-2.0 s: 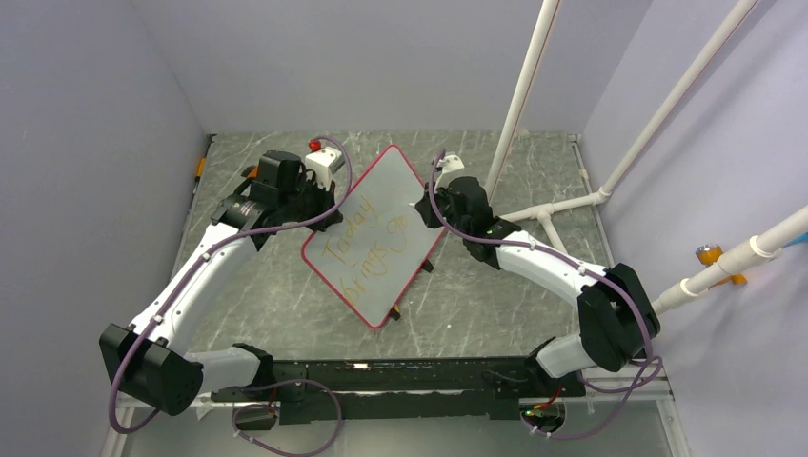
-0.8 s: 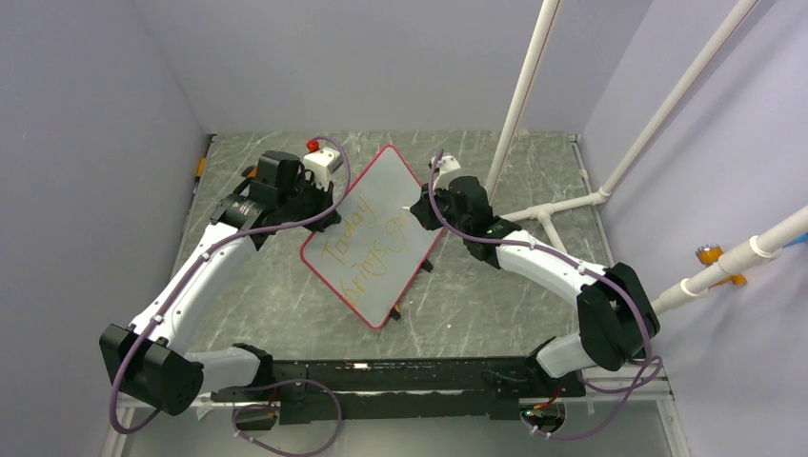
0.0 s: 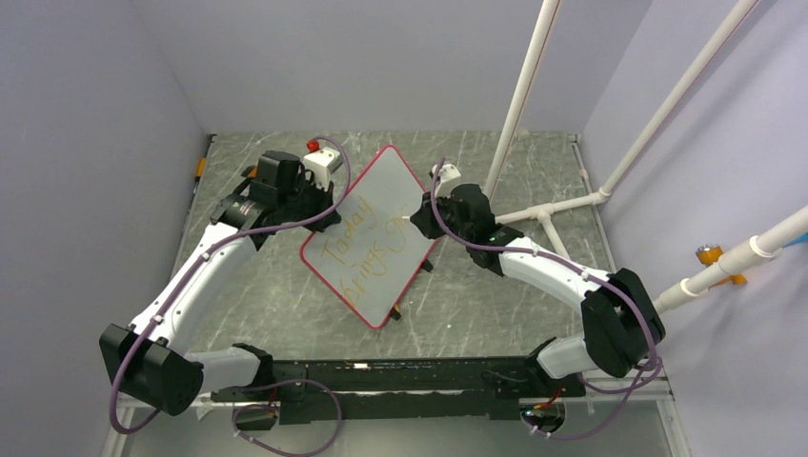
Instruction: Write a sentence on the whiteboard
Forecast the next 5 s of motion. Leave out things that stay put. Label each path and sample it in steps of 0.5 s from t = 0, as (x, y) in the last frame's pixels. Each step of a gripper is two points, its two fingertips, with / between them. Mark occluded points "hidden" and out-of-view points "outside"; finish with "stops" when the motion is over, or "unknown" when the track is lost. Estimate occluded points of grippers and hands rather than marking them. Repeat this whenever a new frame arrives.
white marker: (415, 220) (423, 222) (424, 214) (419, 208) (416, 205) (425, 206) (430, 213) (426, 200) (422, 197) (418, 200) (421, 210)
robot's left gripper: (337, 217)/(337, 217) (337, 217)/(337, 217) (336, 217)/(337, 217) (336, 217)/(336, 217) (337, 216)/(337, 216) (335, 219)/(335, 219) (334, 218)/(334, 218) (333, 218)/(333, 218) (332, 218)/(332, 218) (330, 218)/(330, 219) (315, 225)/(315, 225)
robot's right gripper: (411, 218)/(414, 217) (418, 220)/(421, 219) (417, 210)/(420, 209) (414, 206)/(417, 205) (411, 201)/(414, 200) (423, 208)/(426, 206) (428, 212)/(431, 211) (421, 196)/(424, 196) (418, 195)/(421, 194) (414, 197)/(416, 196) (416, 207)/(419, 206)

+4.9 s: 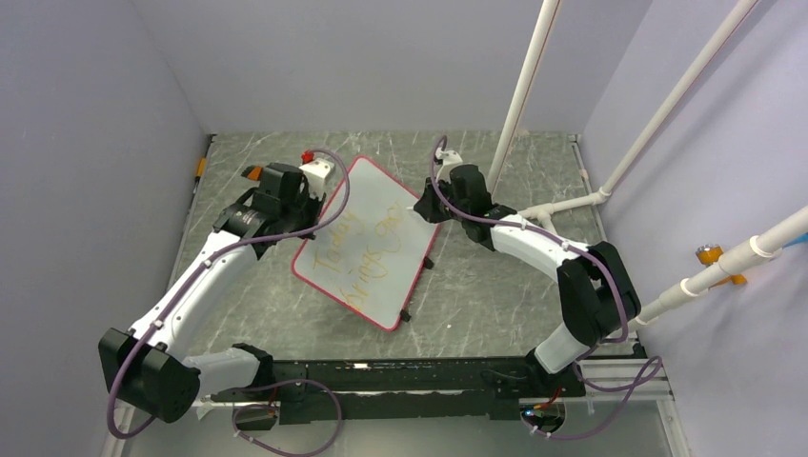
robot's left gripper: (317, 223)/(317, 223) (306, 236)/(306, 236) (309, 230)/(323, 238) (315, 195)/(336, 205) (330, 193)/(346, 196) (351, 198)/(353, 198) stops
robot's right gripper: (416, 207)/(419, 206) (416, 208)/(419, 207) (417, 213)/(420, 213) (423, 213)/(426, 212) (426, 208)/(429, 208) (429, 214)/(432, 213) (429, 216)/(432, 216) (422, 203)/(424, 202) (418, 201)/(421, 201) (415, 203)/(418, 202) (415, 209)/(418, 208)

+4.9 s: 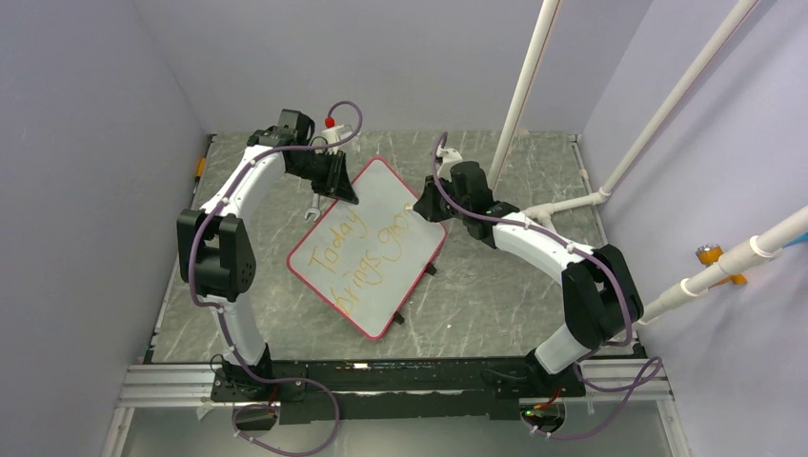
white marker: (419, 208) (422, 215) (421, 207) (419, 196) (417, 190) (418, 198) (423, 207) (431, 213) (440, 218) (439, 208) (439, 210)
robot's left gripper: (356, 201)/(358, 201) (356, 201)/(358, 201) (355, 201)/(358, 201) (355, 201)/(358, 201) (355, 201)/(358, 201) (355, 201)/(357, 201) (355, 201)/(357, 201) (355, 201)/(357, 201) (355, 201)/(358, 201) (348, 198)/(355, 200) (341, 190)/(353, 193)
robot's right gripper: (414, 208)/(417, 207) (418, 215)/(420, 214) (420, 214)/(424, 213) (416, 198)/(419, 197) (410, 189)/(413, 189) (413, 198)/(415, 198) (417, 207)/(420, 207) (425, 213)/(428, 212) (436, 219)/(439, 219) (436, 205)/(439, 205) (435, 209)/(439, 208)

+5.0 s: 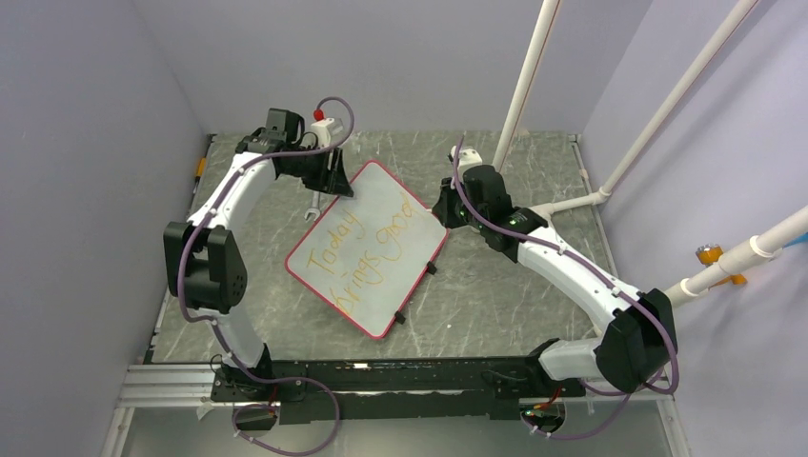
red-framed whiteboard: (367, 249) (367, 249) (367, 249) (367, 249) (367, 249) (367, 249) (364, 243) (359, 232) (354, 221) (349, 214) (344, 209)
white marker: (439, 211) (443, 208) (461, 206) (479, 203) (492, 204) stops
robot's left gripper: (341, 190)/(353, 193) (316, 181)/(338, 188) (340, 210)/(360, 219) (386, 277)/(399, 282) (417, 307)/(426, 309) (407, 321)/(415, 322) (399, 326)/(408, 327) (396, 318)/(402, 319) (388, 298)/(393, 299) (373, 281)/(377, 281) (370, 270)/(380, 272)
robot's right gripper: (436, 209)/(439, 208) (440, 207)/(444, 206) (459, 195)/(462, 194) (478, 194)/(482, 194) (488, 201)/(492, 201) (488, 205)/(492, 205) stops

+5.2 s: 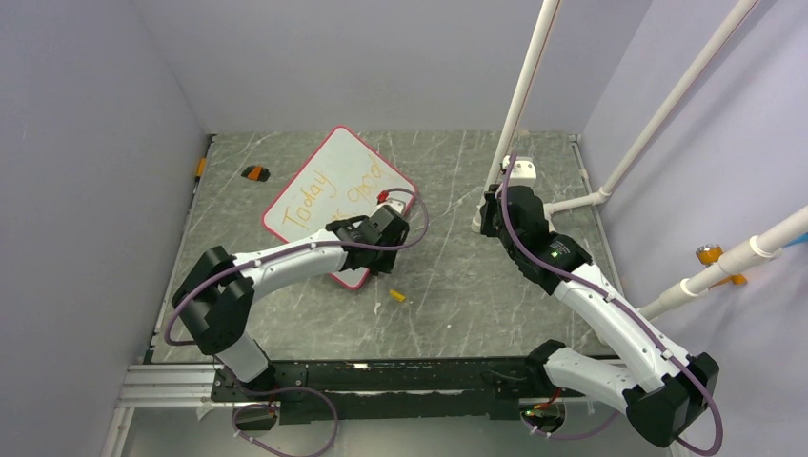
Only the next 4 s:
orange marker cap: (396, 295) (396, 295) (396, 295) hidden hidden hidden hidden hidden (394, 205)
robot's left gripper: (371, 259)/(387, 264) (380, 258)/(394, 272) (388, 262)/(394, 281) (400, 280)/(396, 298) (402, 292)/(397, 307) (401, 292)/(397, 303) (403, 297)/(403, 297) (418, 259)/(418, 259) (401, 220)/(402, 220)

